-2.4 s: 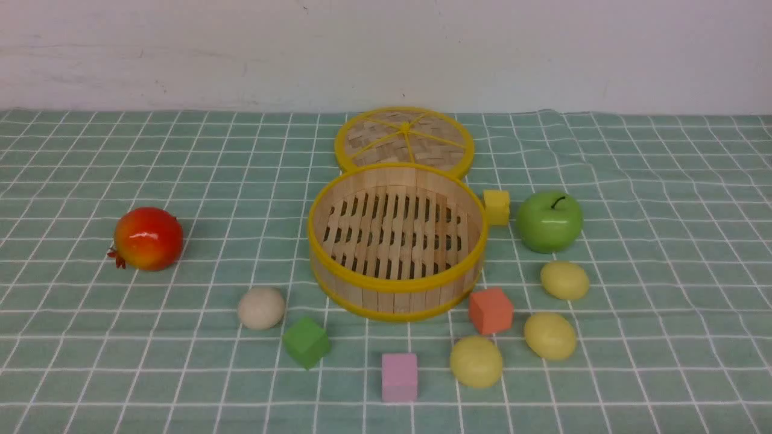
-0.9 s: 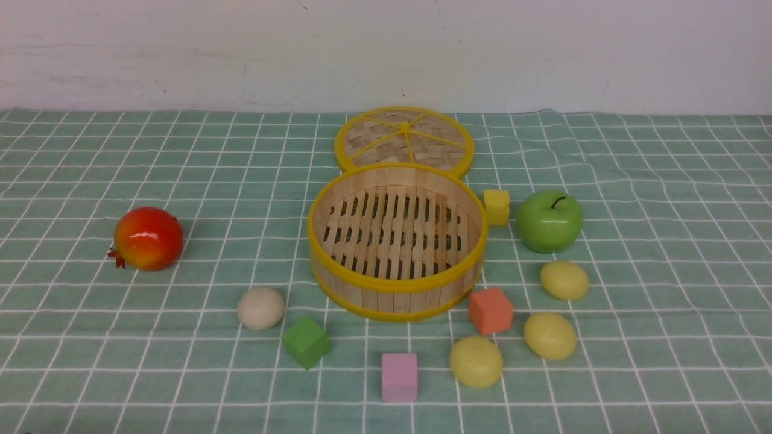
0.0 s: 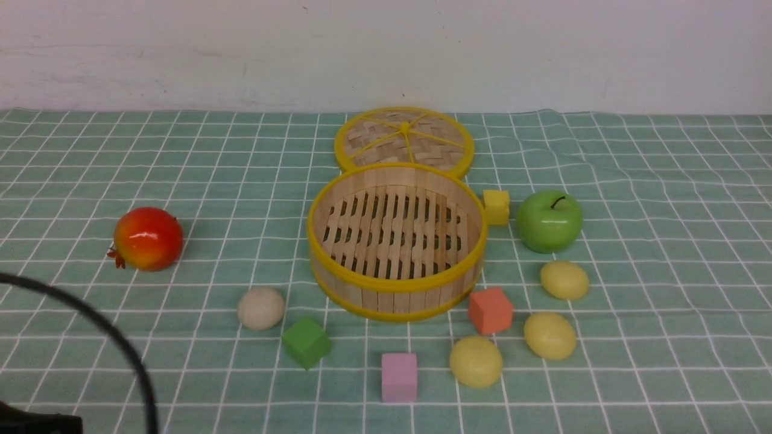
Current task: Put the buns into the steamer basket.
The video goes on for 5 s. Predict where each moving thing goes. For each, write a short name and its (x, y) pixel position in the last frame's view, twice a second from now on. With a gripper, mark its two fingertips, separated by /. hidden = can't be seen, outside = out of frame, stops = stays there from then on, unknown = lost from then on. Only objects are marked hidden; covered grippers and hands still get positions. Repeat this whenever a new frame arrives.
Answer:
white bun: (261, 307) (261, 307) (261, 307) (260, 309) (260, 311) (259, 311) (300, 230) (364, 217) stops
robot's left gripper: (60, 430)/(63, 429) (224, 375)/(225, 375) (244, 283)/(249, 284) (244, 289)/(268, 294) (249, 297)/(270, 301) (256, 301)/(259, 302) (297, 216)/(297, 216) (361, 205)/(366, 206) (326, 145)/(365, 153) (238, 180)/(238, 180) (189, 343)/(189, 343)

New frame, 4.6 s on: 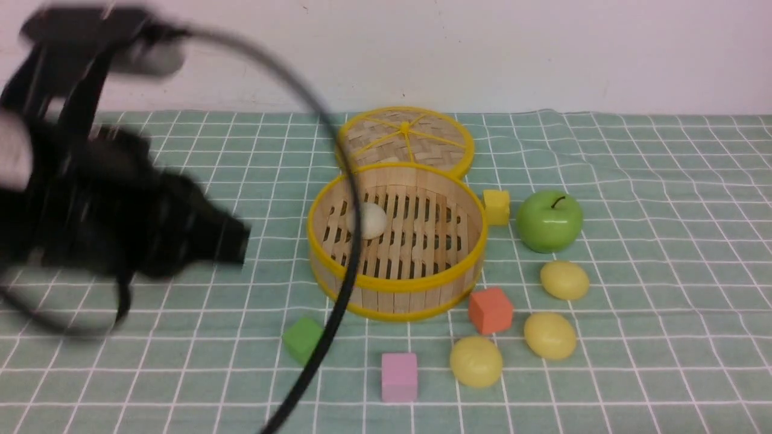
yellow bun: (476, 362) (476, 362) (476, 362) (476, 362) (476, 362) (476, 362) (472, 346) (454, 259) (432, 239) (421, 247) (421, 244)
robot's left gripper: (229, 234)/(229, 234) (177, 337)/(177, 337) (162, 325)/(162, 325) (163, 325)/(163, 325) (163, 326)/(163, 326) (163, 326)/(164, 326) stops
robot's right gripper: outside outside outside (707, 398)/(733, 395) (484, 350)/(505, 338) (459, 350)/(482, 336) (465, 351)/(476, 344) (468, 277)/(469, 276) (419, 215)/(422, 214) (407, 227)/(438, 214) (586, 309)/(604, 301)

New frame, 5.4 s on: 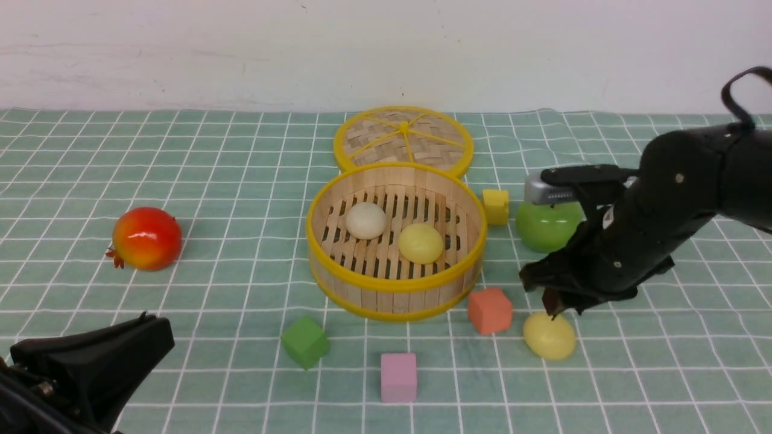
yellow bun: (550, 335) (555, 321) (560, 307) (494, 246) (441, 199) stops
yellow bun: (564, 280) (564, 280) (564, 280) (564, 280) (564, 280) (564, 280) (564, 280) (564, 280) (552, 270) (505, 227) (427, 230)
robot's right gripper: (545, 306)/(571, 302) (534, 321)/(558, 317) (551, 289)/(553, 289) (468, 173)/(470, 172) (442, 184)/(445, 183) (429, 184)/(456, 181) (563, 167)/(591, 157) (564, 256)/(589, 254) (549, 268)/(573, 266) (558, 232)/(560, 231) (379, 215)/(381, 214)

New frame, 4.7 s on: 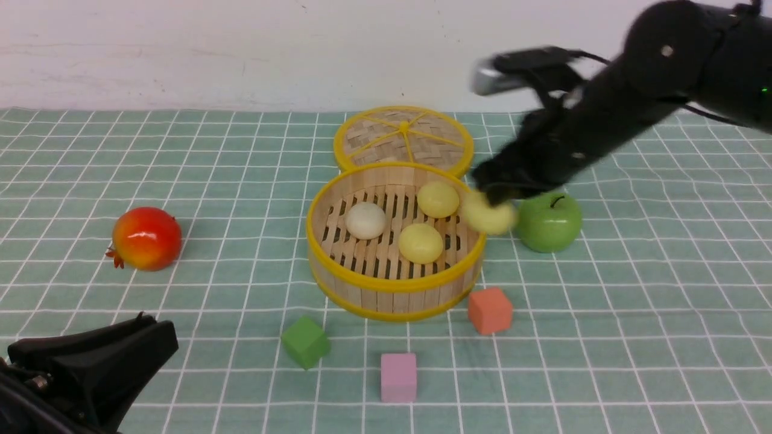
yellow bun: (489, 212) (396, 239) (374, 249) (375, 263) stops
robot's left gripper: (158, 330)/(173, 336) (158, 330)/(173, 336) (157, 330)/(174, 336) (157, 330)/(174, 336) (156, 330)/(175, 337) (156, 330)/(175, 337) (155, 330)/(176, 337) (155, 330)/(177, 338) (155, 331)/(178, 339) (151, 327)/(176, 337) (18, 386)/(20, 386)
robot's right gripper: (492, 197)/(493, 196) (372, 228)/(374, 227) (371, 235)/(377, 232) (361, 240)/(388, 225) (493, 183)/(504, 175) (656, 208)/(656, 208) outside outside stops

